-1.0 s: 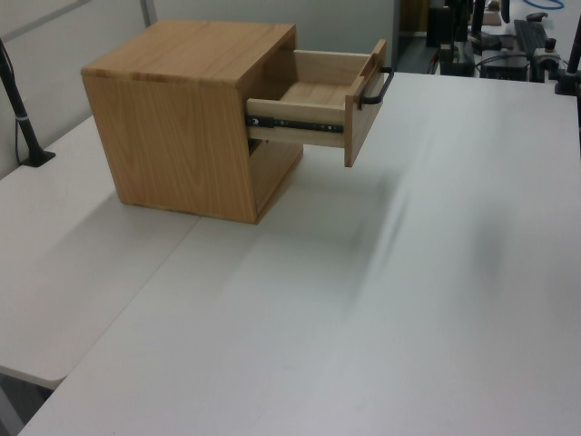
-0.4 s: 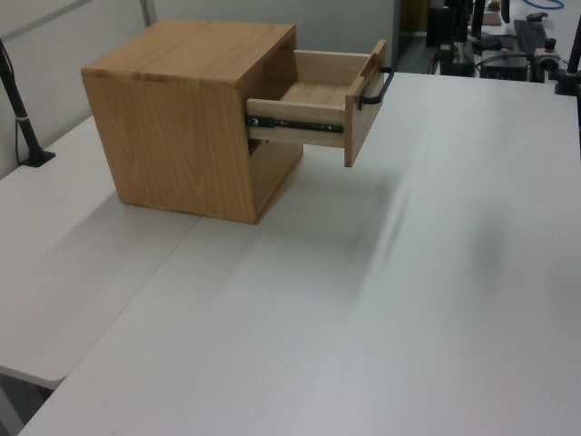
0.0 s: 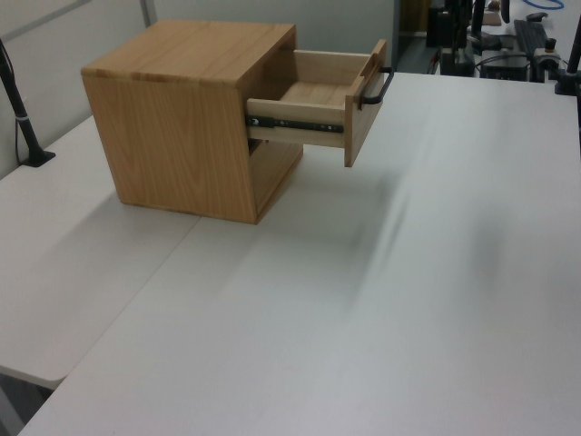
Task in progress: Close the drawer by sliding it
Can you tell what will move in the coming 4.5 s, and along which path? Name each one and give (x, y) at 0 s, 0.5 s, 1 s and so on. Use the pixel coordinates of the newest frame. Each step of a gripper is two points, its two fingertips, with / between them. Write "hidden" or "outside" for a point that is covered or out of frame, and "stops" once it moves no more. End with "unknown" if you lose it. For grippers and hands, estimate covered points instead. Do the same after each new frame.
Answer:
wooden drawer with black handle: (323, 98) (323, 98) (320, 98) (300, 96) (268, 93) (243, 90) (231, 89) stops
gripper: (460, 48)/(448, 64) (446, 72)/(444, 75) (394, 87)/(393, 88) (371, 89)/(370, 90) (339, 86)/(338, 87) (309, 90)/(308, 90) (293, 87)/(292, 88) (288, 92)/(286, 93) (339, 101)/(331, 108) (417, 73)/(401, 91)

